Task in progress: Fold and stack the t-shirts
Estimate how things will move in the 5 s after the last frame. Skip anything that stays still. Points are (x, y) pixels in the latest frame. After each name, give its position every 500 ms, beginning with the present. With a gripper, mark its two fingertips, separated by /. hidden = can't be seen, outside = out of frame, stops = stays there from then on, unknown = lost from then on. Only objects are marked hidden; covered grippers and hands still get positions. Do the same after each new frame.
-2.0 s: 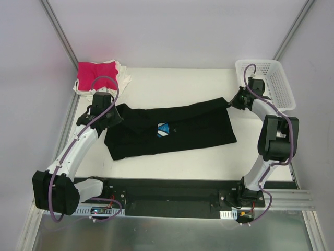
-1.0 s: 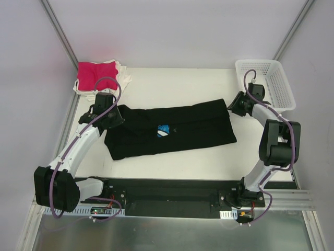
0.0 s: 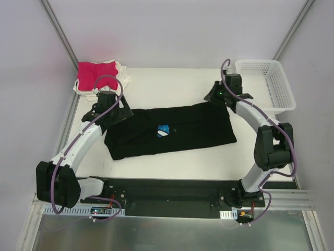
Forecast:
robot's left gripper: (114, 120)/(131, 113) (115, 106)/(130, 98) (112, 104)/(122, 91) (116, 114)/(124, 101) (121, 109)/(121, 108) (120, 107)/(120, 106) (114, 111)/(114, 110) (113, 113)/(119, 104) (115, 100)/(123, 91) (127, 110)/(133, 104) (128, 106)/(133, 102)
robot's right gripper: (205, 99)/(206, 99) (197, 101)/(197, 101) (205, 101)/(205, 101) (205, 102)/(205, 102) (206, 102)/(206, 102) (211, 101)/(211, 101) (212, 101)/(212, 101) (212, 103)/(212, 103) (179, 114)/(179, 114) (152, 129)/(153, 129) (147, 133)/(150, 133)

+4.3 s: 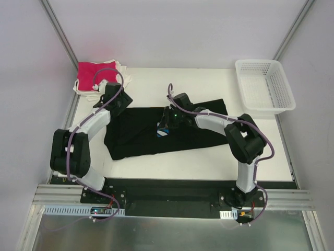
black t-shirt with blue print: (167, 129) (167, 129) (167, 129) (167, 129) (167, 127) (167, 125) (169, 123) (177, 122) stops
robot's left gripper: (123, 106)/(130, 100) (128, 107)/(133, 102) (129, 107)/(134, 103) (129, 107)/(134, 103) (129, 107)/(133, 103) (127, 107)/(132, 103) (127, 106)/(132, 104) (149, 99)/(154, 101) (156, 118)/(159, 120) (153, 121)/(157, 125) (152, 120)/(155, 124)
robot's right gripper: (158, 128)/(159, 128) (148, 132)/(149, 132) (144, 134)/(147, 135) (143, 131)/(146, 131) (144, 126)/(148, 127) (144, 124)/(147, 125) (148, 121)/(150, 121) (175, 107)/(178, 109) (192, 96)/(195, 98) (198, 95)/(201, 97) (200, 95)/(202, 97)

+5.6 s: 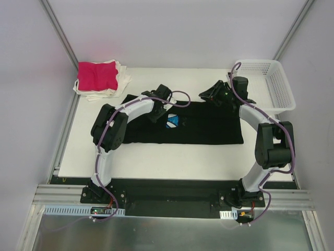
robot's left gripper: (151, 119)/(152, 120) (150, 118)/(152, 120) (151, 120)/(151, 120) (151, 119)/(151, 119) (158, 116)/(158, 117) (162, 123)/(162, 123) (163, 127)/(163, 127) (164, 120)/(164, 120) (161, 122)/(170, 137) (153, 105)/(168, 113) (152, 100)/(169, 99)
robot's right gripper: (200, 95)/(201, 97) (200, 95)/(201, 97) (200, 95)/(201, 97) (200, 95)/(201, 97) (200, 95)/(201, 96) (201, 94)/(202, 96) (201, 95)/(202, 97) (201, 95)/(202, 97) (204, 95)/(205, 97) (196, 97)/(197, 97) (179, 108)/(179, 108)

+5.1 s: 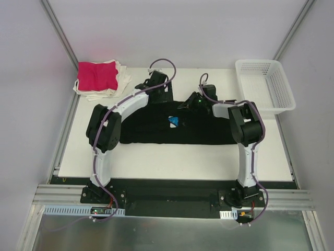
robot's left gripper: (153, 101)/(170, 99) (155, 111)/(169, 105) (148, 115)/(162, 108) (132, 98)/(144, 88) (139, 104)/(149, 95) (134, 103)/(144, 93) (115, 102)/(125, 90) (119, 89)/(132, 80) (133, 111)/(147, 103) (115, 117)/(129, 105) (108, 123)/(120, 111)
robot's right gripper: (178, 108)/(179, 109) (186, 106)/(186, 106) (195, 105)/(196, 105) (196, 103)/(196, 104) (199, 103)/(199, 104) (205, 102)/(205, 102) (209, 99)/(210, 101) (211, 93)/(213, 95) (189, 102)/(191, 103) (195, 103)/(196, 104) (200, 99)/(201, 101)

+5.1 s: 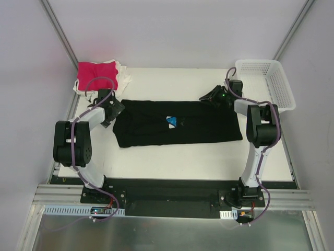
black t-shirt with blue print: (176, 122) (177, 122) (177, 122) (177, 120) (177, 117) (176, 110) stops
robot's left gripper: (110, 122)/(122, 110) (116, 116)/(128, 104) (122, 110)/(128, 103) (126, 107)/(127, 106) (129, 96)/(129, 95) (136, 78)/(137, 77) (140, 81)/(144, 78) (135, 75)/(143, 69) (135, 66)/(143, 61) (137, 69)/(144, 63) (137, 69)/(144, 64)
robot's right gripper: (200, 99)/(201, 101) (201, 100)/(202, 102) (203, 99)/(204, 101) (206, 98)/(207, 100) (206, 98)/(207, 100) (207, 102)/(208, 104) (207, 105)/(209, 108) (214, 119)/(217, 122) (221, 141)/(228, 147) (219, 145)/(226, 151) (221, 144)/(223, 145)

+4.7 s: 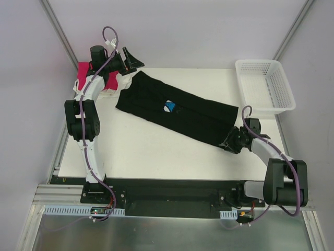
black t-shirt with blue print: (176, 109) (176, 109) (171, 113) (163, 115) (160, 116) (162, 116) (162, 116) (162, 116) (164, 117) (166, 121) (167, 124)
robot's left gripper: (137, 69)/(144, 63) (137, 69)/(144, 64) (137, 68)/(144, 63) (137, 69)/(144, 63) (132, 92)/(141, 84) (125, 104)/(137, 96) (116, 112)/(129, 102) (116, 112)/(128, 101) (123, 107)/(135, 97) (132, 94)/(144, 85) (139, 87)/(150, 79)
robot's right gripper: (220, 144)/(225, 148) (222, 144)/(222, 144) (205, 154)/(205, 154) (164, 158)/(164, 158) (163, 158)/(163, 158) (169, 160)/(169, 160) (172, 159)/(172, 159) (173, 158)/(173, 158) (171, 160)/(171, 160) (170, 169)/(170, 169) (159, 171)/(161, 170)

